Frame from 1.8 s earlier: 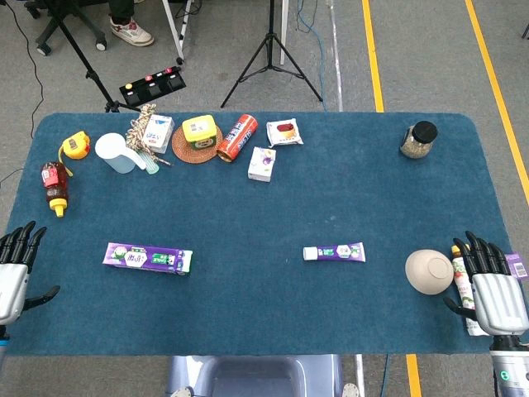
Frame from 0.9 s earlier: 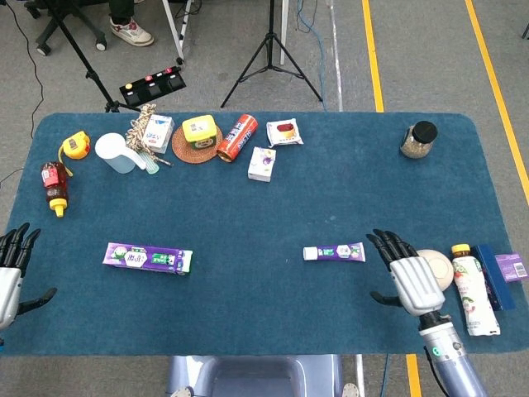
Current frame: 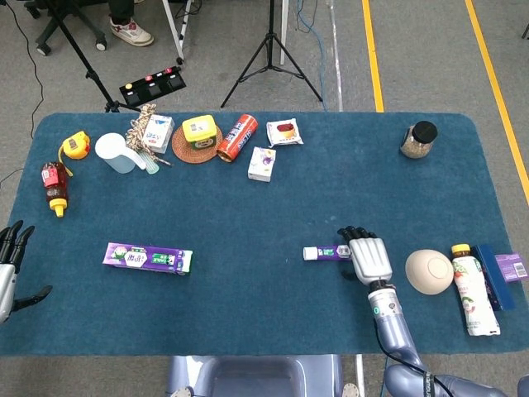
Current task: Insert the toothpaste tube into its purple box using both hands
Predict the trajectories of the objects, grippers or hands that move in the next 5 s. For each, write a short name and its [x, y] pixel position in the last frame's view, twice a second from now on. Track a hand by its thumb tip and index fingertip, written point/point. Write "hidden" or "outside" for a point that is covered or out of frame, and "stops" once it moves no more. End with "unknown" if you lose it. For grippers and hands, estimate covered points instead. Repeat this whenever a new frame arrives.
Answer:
purple toothpaste tube: [334, 252] [334, 252] [334, 252] [333, 251] [329, 251] [320, 254] [321, 252] stops
purple toothpaste box: [148, 258] [148, 258] [148, 258] [148, 258] [148, 258] [148, 258] [148, 258] [148, 258] [147, 259] [151, 258] [170, 249]
left robot hand: [51, 286]/[34, 227] [50, 286]/[33, 226] [50, 285]/[32, 225] [50, 285]/[31, 225] [57, 282]/[45, 222] [79, 279]/[82, 218] [119, 279]/[141, 224] [126, 276]/[149, 224] [133, 275]/[153, 234] [143, 272]/[160, 241] [162, 263]/[180, 230]
right robot hand: [343, 273]/[338, 232] [337, 269]/[333, 237] [331, 265]/[328, 238] [328, 261]/[326, 238] [324, 260]/[320, 239] [317, 263]/[309, 242] [317, 262]/[309, 241] [318, 262]/[312, 240] [321, 261]/[314, 239] [322, 261]/[315, 239] [317, 261]/[310, 239]

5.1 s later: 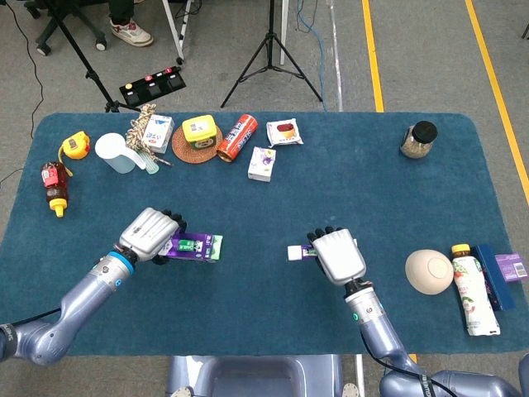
purple toothpaste tube: [322, 251] [317, 251] [319, 249] [316, 252] [313, 254] [310, 253] [307, 254] [305, 255] stops
purple toothpaste box: [175, 245] [206, 238] [221, 246] [228, 245] [232, 244] [235, 244] [239, 245] [243, 246] [246, 247] [248, 249] [249, 250]
left robot hand: [166, 260]/[184, 226] [195, 252]/[216, 218] [210, 261]/[233, 226] [218, 260]/[240, 224] [222, 260]/[244, 223] [226, 260]/[247, 223] [231, 261]/[252, 224] [240, 263]/[259, 226] [245, 265]/[265, 228] [248, 267]/[267, 229] [251, 268]/[267, 231]
right robot hand: [317, 261]/[309, 238] [312, 261]/[304, 237] [313, 259]/[307, 234] [309, 261]/[303, 237] [306, 263]/[300, 239] [303, 262]/[297, 238] [299, 263]/[293, 240] [297, 264]/[292, 240] [295, 264]/[291, 240] stops

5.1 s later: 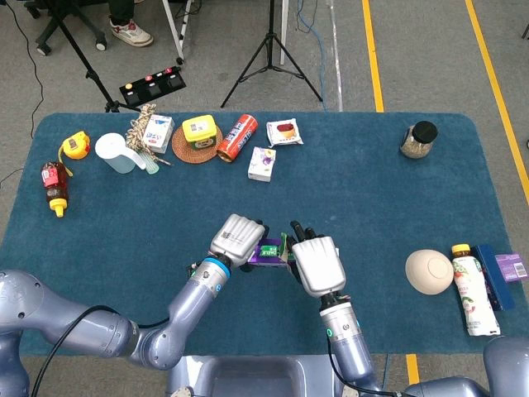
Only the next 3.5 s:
purple toothpaste tube: [303, 256] [305, 259] [311, 252] [307, 238] hidden hidden hidden hidden
purple toothpaste box: [250, 251] [261, 247] [258, 241] [247, 227] [225, 215] [218, 220] [207, 221] [217, 223]
left robot hand: [251, 268]/[267, 232] [251, 264]/[264, 229] [252, 256]/[260, 223] [243, 246]/[248, 208] [223, 235]/[223, 196] [213, 236]/[221, 204] [196, 238]/[208, 201] [194, 241]/[216, 184]
right robot hand: [292, 265]/[288, 239] [306, 251]/[295, 200] [379, 199]/[382, 148] [433, 183]/[446, 133] [437, 189]/[451, 140] [431, 198]/[441, 150] [431, 209]/[438, 161] [428, 216]/[436, 165]

